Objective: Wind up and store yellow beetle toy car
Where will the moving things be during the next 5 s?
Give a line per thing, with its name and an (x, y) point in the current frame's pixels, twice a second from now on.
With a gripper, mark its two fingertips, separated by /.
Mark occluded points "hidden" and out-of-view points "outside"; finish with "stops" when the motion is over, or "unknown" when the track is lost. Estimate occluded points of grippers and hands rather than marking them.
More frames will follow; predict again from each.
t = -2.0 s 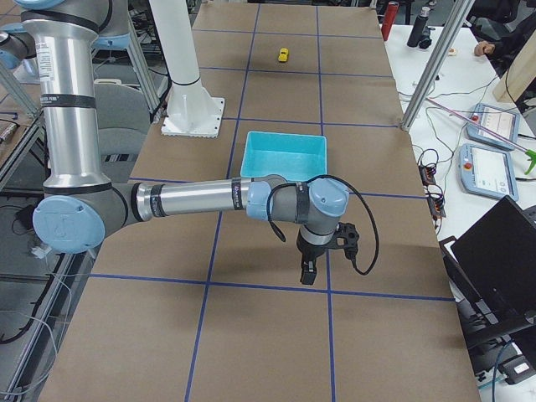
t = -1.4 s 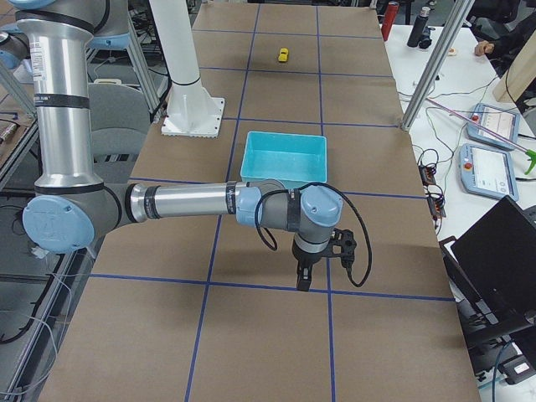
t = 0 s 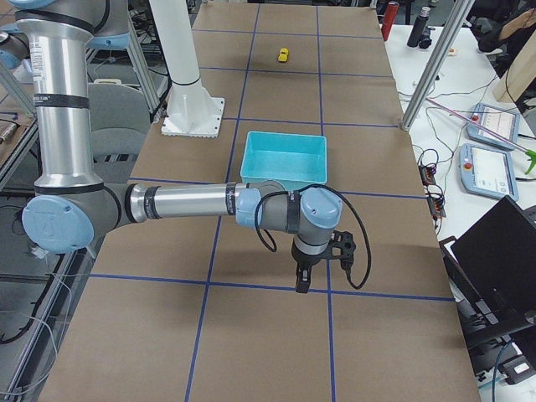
robot's left gripper: outside outside (312, 5)/(308, 13) (307, 26)/(300, 32) (292, 41)/(282, 47) (281, 46)/(267, 52) (285, 45)/(270, 46) (288, 51)/(273, 49) (290, 53)/(275, 50) (291, 52)/(276, 52) (292, 55)/(278, 55)
robot's right gripper: (301, 258)/(299, 288) (301, 258)/(299, 288) (301, 258)/(299, 288) (301, 258)/(299, 288) (301, 257)/(299, 288) (301, 257)/(299, 287) (301, 257)/(300, 288) (300, 261)/(298, 291) (305, 254)/(304, 284) (312, 245)/(312, 275) (314, 242)/(313, 272)

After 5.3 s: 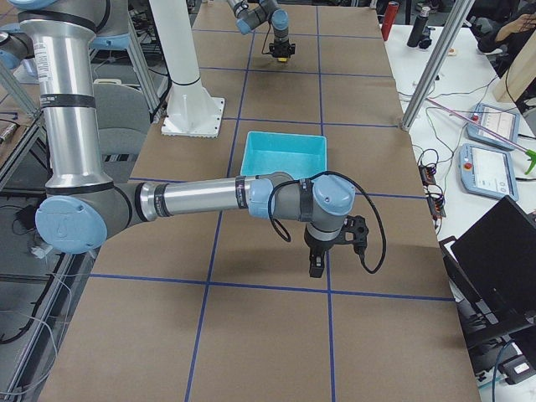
yellow beetle toy car: (283, 55) (284, 57) (285, 60) (285, 62) (287, 65) (290, 68) (292, 71) stops
robot's left gripper: (292, 56)/(278, 56) (290, 58)/(282, 58) (294, 60)/(285, 60) (295, 64)/(286, 64) (293, 69)/(284, 68) (296, 73)/(288, 73) (299, 76)/(290, 75) stops

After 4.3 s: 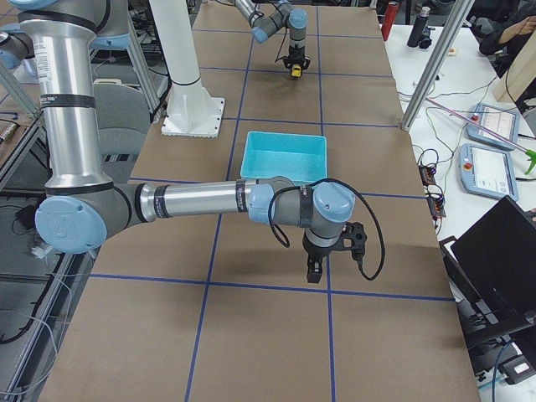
yellow beetle toy car: (296, 71) (296, 71) (296, 71) (295, 69) (295, 67) (295, 65) (295, 63) (295, 61) (295, 59) stops
robot's left gripper: (303, 74)/(294, 74) (302, 74)/(293, 74) (302, 74)/(293, 74) (301, 74)/(293, 73) (301, 72)/(292, 71) (301, 68)/(293, 68) (302, 65)/(294, 64) (301, 64)/(293, 63) (301, 62)/(293, 61) stops

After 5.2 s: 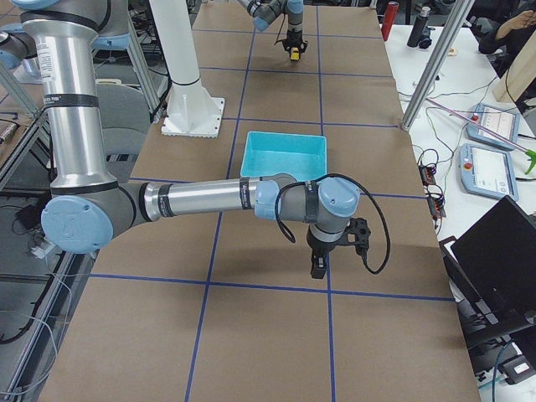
yellow beetle toy car: (295, 54) (294, 56) (294, 57) (288, 71) (268, 117) (260, 132) (260, 132) (260, 132) (260, 132) hidden hidden
robot's left gripper: (301, 57)/(293, 56) (302, 54)/(294, 53) (302, 53)/(294, 52) (306, 51)/(292, 50) (308, 48)/(294, 47) (313, 40)/(299, 42) (314, 27)/(303, 34) (314, 11)/(310, 19) (305, 1)/(304, 5) outside outside
robot's right gripper: (314, 244)/(314, 273) (314, 244)/(314, 273) (314, 244)/(314, 273) (314, 244)/(314, 273) (314, 244)/(314, 273) (314, 244)/(314, 273) (318, 240)/(319, 269) (324, 233)/(326, 262) (333, 214)/(338, 241) (341, 177)/(348, 199) (315, 128)/(328, 147)

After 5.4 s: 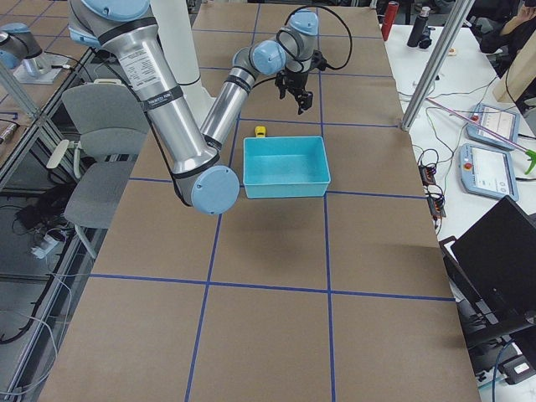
yellow beetle toy car: (260, 132) (260, 132) (260, 132) (260, 132) (260, 132) (260, 132) (260, 132) (260, 132) (262, 128) (267, 126) (277, 132)
robot's right gripper: (282, 99)/(299, 114) (262, 103)/(281, 111) (255, 118)/(275, 120) (247, 123)/(266, 124) (251, 127)/(270, 127) (249, 128)/(268, 128) (247, 132)/(266, 132) (248, 133)/(266, 133) (253, 132)/(264, 132) (265, 116)/(273, 116) (284, 105)/(293, 105)

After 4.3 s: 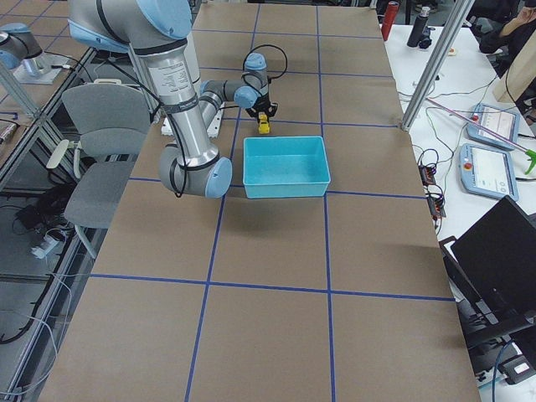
yellow beetle toy car: (264, 124) (274, 130) (284, 136) (289, 144) (285, 160) (282, 170) stops
robot's right gripper: (260, 122)/(269, 122) (277, 105)/(286, 105) (290, 120)/(299, 120) (284, 144)/(294, 143) (280, 162)/(289, 162) (276, 167)/(286, 167) (272, 161)/(293, 161) (292, 143)/(315, 147) (320, 147)/(335, 164) (319, 190)/(324, 214) (303, 231)/(302, 258)

